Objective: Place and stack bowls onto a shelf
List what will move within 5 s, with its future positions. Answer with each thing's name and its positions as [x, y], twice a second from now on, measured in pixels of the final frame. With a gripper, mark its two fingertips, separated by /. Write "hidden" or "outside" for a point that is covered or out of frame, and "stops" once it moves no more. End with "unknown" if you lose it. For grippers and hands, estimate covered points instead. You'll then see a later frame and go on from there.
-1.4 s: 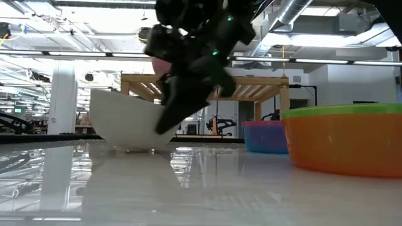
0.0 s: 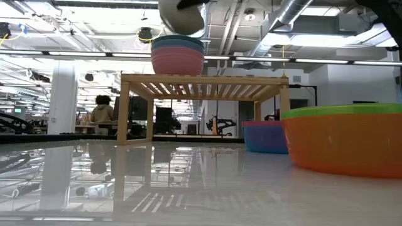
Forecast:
white bowl: [182, 14] [180, 21] [179, 29] [178, 35] [179, 38] [179, 40] stops
robot's right gripper: [178, 8]/[178, 8] [186, 26]/[186, 26] [183, 23]/[182, 24] [177, 17]/[177, 18] [181, 2]/[182, 2] [184, 23]/[184, 23] [195, 12]/[196, 12] [199, 34]/[199, 34] [242, 2]/[241, 3] [282, 48]/[278, 53] [284, 103]/[276, 108]

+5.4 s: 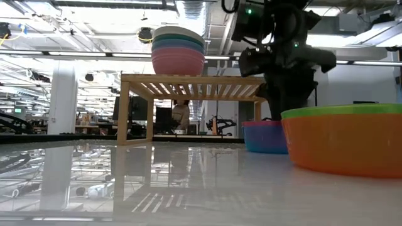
translucent pink bowl: [274, 135] [276, 135] [277, 135] [277, 135] [277, 135] [277, 135] [277, 135] [277, 135] [276, 133] [264, 102] [267, 89]
translucent blue bowl: [274, 139] [276, 139] [277, 139] [277, 139] [277, 139] [277, 139] [277, 139] [277, 139] [276, 137] [264, 107] [267, 94]
robot's right gripper: [287, 127]/[279, 129] [292, 124]/[285, 128] [297, 122]/[294, 124] [296, 120]/[292, 122] [298, 119]/[287, 125] [298, 118]/[289, 123] [296, 121]/[287, 126] [293, 122]/[287, 125] [291, 124]/[291, 124] [274, 80]/[274, 80] [278, 64]/[278, 64]

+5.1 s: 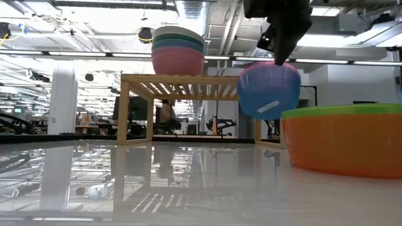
translucent pink bowl: [269, 88] [268, 85] [255, 55] [242, 24] [249, 70] [248, 84] stops
translucent blue bowl: [269, 92] [268, 103] [265, 121] [261, 139] stops
robot's right gripper: [279, 65]/[279, 65] [280, 61]/[280, 61] [269, 46]/[269, 46] [249, 8]/[249, 8] [249, 64]/[249, 64] [249, 77]/[249, 77] [249, 77]/[248, 77] [246, 47]/[245, 49] outside outside/[312, 15] [354, 38]/[333, 61]

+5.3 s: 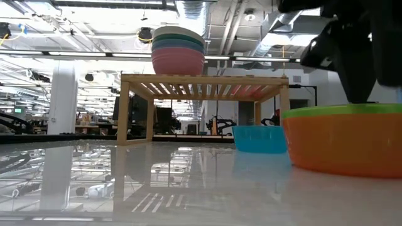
translucent green bowl: [356, 135] [356, 135] [356, 135] [356, 135] [355, 135] [347, 114] [312, 75] [295, 59] [279, 59] [265, 65] [251, 70]
translucent orange bowl: [356, 144] [356, 144] [356, 144] [356, 144] [355, 144] [347, 122] [312, 83] [313, 127] [326, 134] [330, 137] [333, 141]
robot's right gripper: [386, 83]/[356, 101] [381, 99]/[352, 113] [380, 95]/[350, 110] [396, 107]/[361, 123] [384, 111]/[374, 115] [365, 83]/[365, 83] [319, 47]/[319, 47] [304, 34]/[304, 34] [257, 17]/[257, 17] [244, 52]/[244, 52] [247, 66]/[247, 66]

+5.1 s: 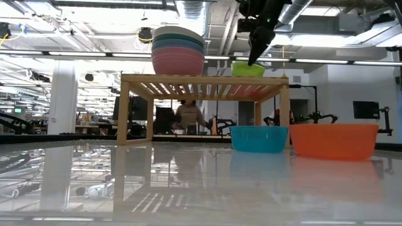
translucent blue bowl: [259, 139] [259, 139] [259, 139] [259, 139] [259, 139] [259, 139] [258, 138] [249, 73] [241, 9] [246, 43] [247, 67]
translucent green bowl: [248, 72] [249, 77] [248, 83] [248, 83] [248, 83] hidden hidden hidden [248, 83] stops
translucent orange bowl: [334, 141] [334, 141] [334, 141] [334, 141] [334, 141] [334, 141] [334, 141] [340, 142] [345, 142] stops
robot's right gripper: [248, 66]/[248, 66] [248, 69]/[248, 69] [247, 67]/[247, 67] [249, 15]/[248, 22] [258, 67]/[255, 73] [253, 122]/[252, 126] [260, 139]/[260, 140] [263, 91]/[263, 91] outside [246, 38]/[246, 39] [245, 68]/[245, 68]

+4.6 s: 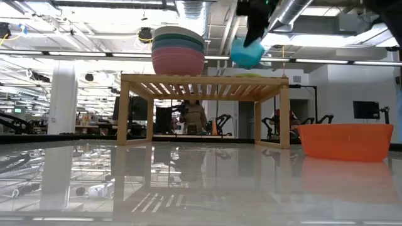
translucent blue bowl: [247, 51] [247, 71] [248, 76] [249, 81] stops
translucent orange bowl: [345, 142] [345, 142] [345, 142] [345, 142] [345, 142] [345, 142] [345, 140] [332, 119] [307, 96] [281, 82] [254, 68]
robot's right gripper: [245, 47]/[245, 48] [245, 68]/[245, 68] [247, 68]/[247, 69] [246, 52]/[246, 53] [251, 3]/[252, 9] [318, 56]/[316, 65] [331, 143]/[332, 145] [329, 148]/[329, 148] [286, 1]/[286, 2] [244, 11]/[244, 11] [245, 64]/[245, 64]

